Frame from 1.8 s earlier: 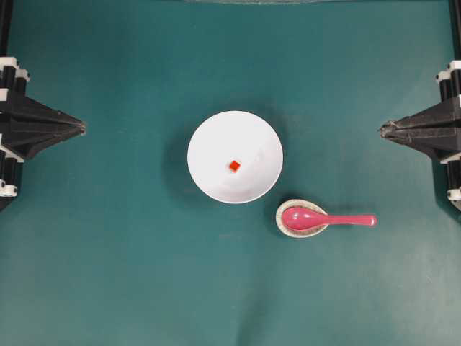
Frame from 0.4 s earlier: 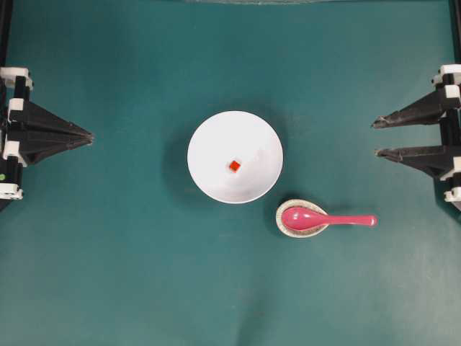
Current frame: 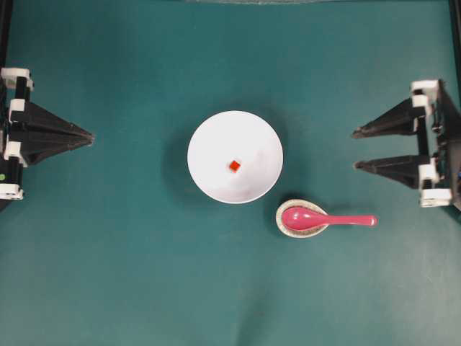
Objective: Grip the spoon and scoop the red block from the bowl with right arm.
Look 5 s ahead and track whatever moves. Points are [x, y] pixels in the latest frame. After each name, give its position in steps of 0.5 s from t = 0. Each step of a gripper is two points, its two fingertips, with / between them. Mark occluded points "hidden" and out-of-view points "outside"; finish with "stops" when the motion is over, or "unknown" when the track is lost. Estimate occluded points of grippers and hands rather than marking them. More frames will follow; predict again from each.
right gripper: [352, 135]/[354, 165] [343, 170]/[345, 198] [337, 202]/[340, 228] [336, 208]/[337, 233] [335, 208]/[337, 233] [335, 210]/[336, 230] [335, 212]/[336, 228] stops

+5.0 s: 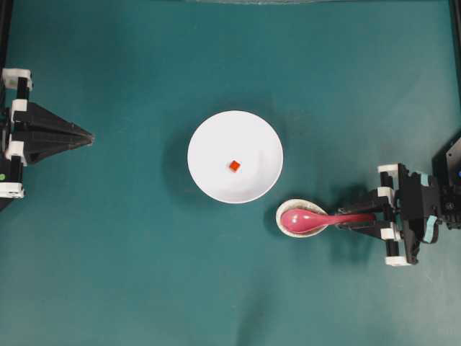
pink spoon: [325, 220] [323, 215] [322, 211] [325, 213] [328, 214] [326, 217] stops
right gripper: [335, 213]/[336, 226] [336, 206]/[335, 221] [337, 201]/[335, 216] [339, 202]/[337, 217] [341, 203]/[339, 218] [340, 198]/[340, 217] [340, 192]/[341, 214] [337, 197]/[338, 219] [332, 208]/[332, 230] [333, 209]/[333, 232] [332, 211]/[333, 234]

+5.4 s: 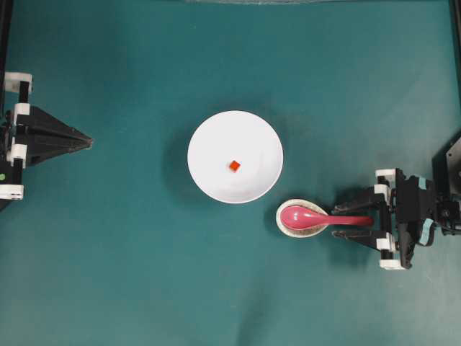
pink spoon: [324, 219] [324, 219] [324, 219] [324, 220] [325, 220] [314, 201] [296, 159] [273, 142] [255, 149] [256, 152] [269, 157]
right gripper: [331, 211]/[332, 233] [331, 212]/[332, 229] [331, 213]/[332, 227] [332, 213]/[332, 227] [333, 213]/[333, 227] [324, 192]/[324, 207] [309, 149]/[308, 166] [291, 130]/[289, 147] [274, 135]/[274, 149] [272, 138]/[271, 149] [281, 144]/[281, 154]

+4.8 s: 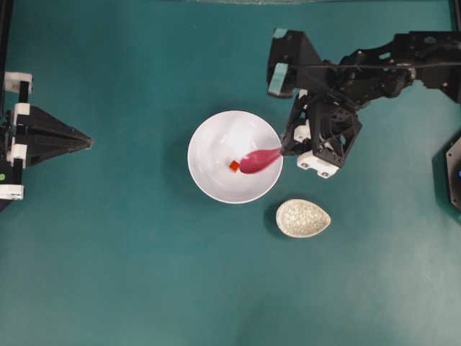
pink spoon: [269, 156] [270, 158] [268, 159] [264, 158] [264, 159] [261, 159] [257, 159] [241, 156] [235, 154] [230, 151] [228, 150]
small red block: [235, 166] [235, 166] [235, 166] [235, 166] [235, 166] [233, 165] [230, 163] [215, 158] [208, 154] [205, 152] [204, 152]
right gripper: [282, 143]/[281, 153] [281, 146]/[280, 156] [279, 148]/[278, 157] [274, 147]/[274, 156] [274, 148]/[273, 156] [270, 148]/[269, 156] [265, 148]/[264, 158] [251, 146]/[250, 156] [244, 144]/[244, 154] [239, 143]/[239, 152] [236, 142]/[236, 151]

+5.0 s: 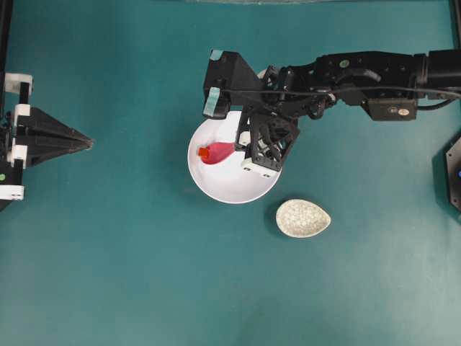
pink spoon: [228, 150] [232, 147] [236, 144] [238, 143] [238, 143] [238, 143] [244, 144] [257, 144] [269, 149] [278, 153] [270, 153]
small red block: [204, 152] [203, 150] [203, 148] [202, 147] [202, 147] [203, 149] [216, 156] [235, 162] stops
right gripper: [236, 142]/[236, 151] [241, 139]/[240, 148] [245, 135]/[244, 145] [246, 134]/[244, 144] [246, 134]/[244, 144] [247, 135]/[245, 144] [252, 135]/[251, 145] [265, 135]/[264, 146] [278, 140]/[277, 150] [288, 145]/[287, 154] [279, 144]/[279, 154]

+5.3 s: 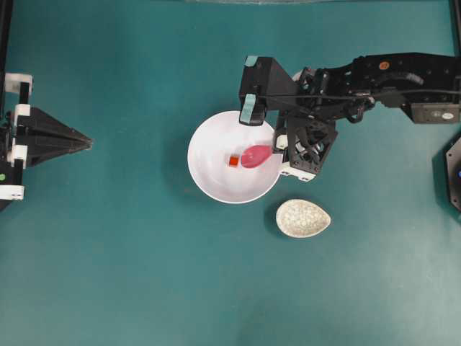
pink spoon: [265, 152] [261, 153] [249, 154] [236, 154] [229, 153] [225, 151] [226, 149] [228, 145] [236, 136] [250, 133] [260, 136]
small red block: [233, 161] [231, 161] [222, 162] [210, 161] [204, 158] [201, 156] [202, 153] [200, 148] [202, 140] [214, 136] [226, 137]
right gripper: [274, 144]/[274, 154] [270, 145]/[269, 155] [256, 146]/[256, 156] [244, 146]/[243, 156] [237, 145]/[236, 154] [233, 143]/[232, 152] [233, 141]/[232, 150] [235, 136]/[234, 146] [242, 127]/[241, 139] [257, 126]/[256, 139] [269, 129]/[268, 142]

